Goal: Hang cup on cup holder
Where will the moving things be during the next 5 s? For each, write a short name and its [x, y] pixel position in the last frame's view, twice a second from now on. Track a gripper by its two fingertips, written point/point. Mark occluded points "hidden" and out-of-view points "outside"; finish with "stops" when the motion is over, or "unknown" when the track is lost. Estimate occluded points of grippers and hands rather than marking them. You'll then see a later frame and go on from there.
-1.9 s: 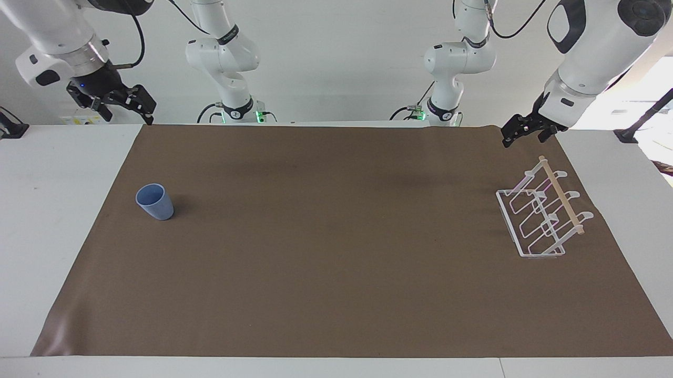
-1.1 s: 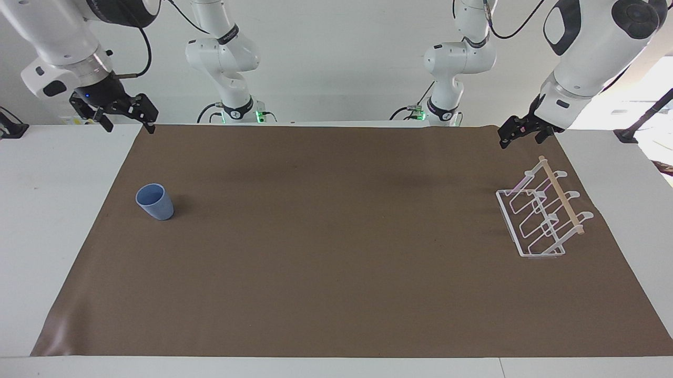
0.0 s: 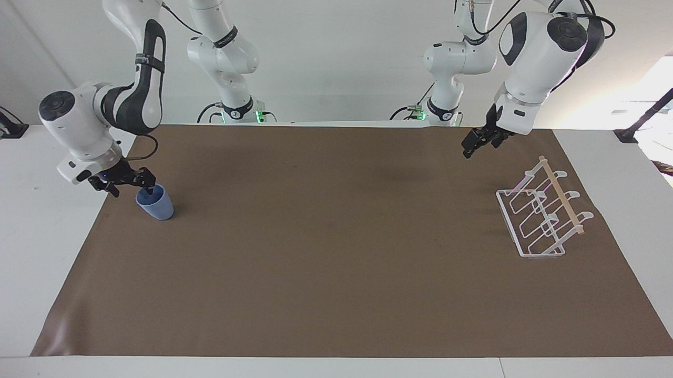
blue plastic cup: [155, 202] [155, 201] [156, 199] [202, 191] [289, 189] [327, 184] [352, 166] [356, 152] stops
robot's left gripper: [467, 155]/[493, 145] [457, 155]/[478, 145] [431, 154]/[444, 136] [404, 156]/[410, 137] [380, 161]/[376, 139] [378, 163]/[374, 141] [378, 163]/[373, 141] [377, 166]/[372, 143] [358, 167]/[355, 144] [354, 169]/[351, 150] [350, 167]/[348, 149]
robot's right gripper: [119, 196]/[150, 194] [129, 201]/[147, 199] [142, 199]/[144, 199] [179, 191]/[181, 191] [281, 188]/[283, 188] [314, 185]/[316, 185] [339, 169]/[341, 168] [343, 158]/[344, 157] [343, 156]/[344, 156] [343, 157]/[344, 156] [326, 163]/[338, 156]

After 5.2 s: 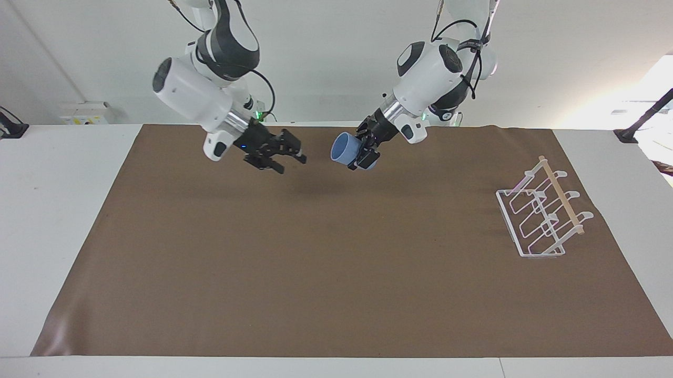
blue plastic cup: [353, 151] [403, 155] [492, 164] [547, 183] [554, 199] [563, 202] [563, 203] [556, 212] [543, 224] stops
robot's left gripper: [350, 168]/[350, 150] [398, 170]/[404, 152] [492, 180]/[495, 157] [552, 201]/[553, 175] [560, 217]/[561, 190] [570, 218]/[570, 192] [571, 220]/[570, 194] [570, 223]/[569, 198] [570, 227]/[568, 197] [582, 218]/[575, 187] [584, 202]/[588, 169]
robot's right gripper: [286, 170]/[305, 161] [167, 166]/[200, 165] [104, 117]/[143, 123] [113, 120]/[153, 124] stops

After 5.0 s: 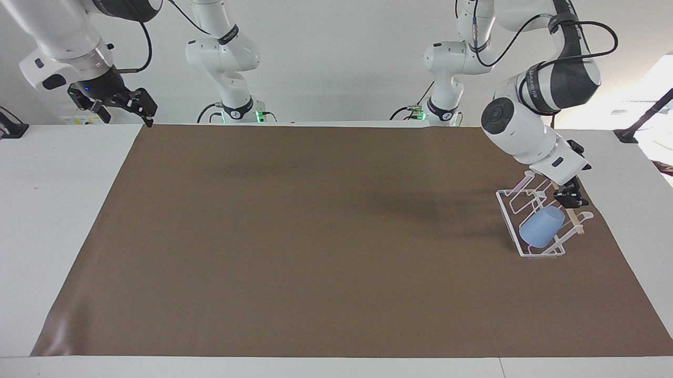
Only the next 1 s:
robot's left gripper: [586, 202]/[588, 169] [534, 191]/[554, 166] [510, 160]/[543, 149]

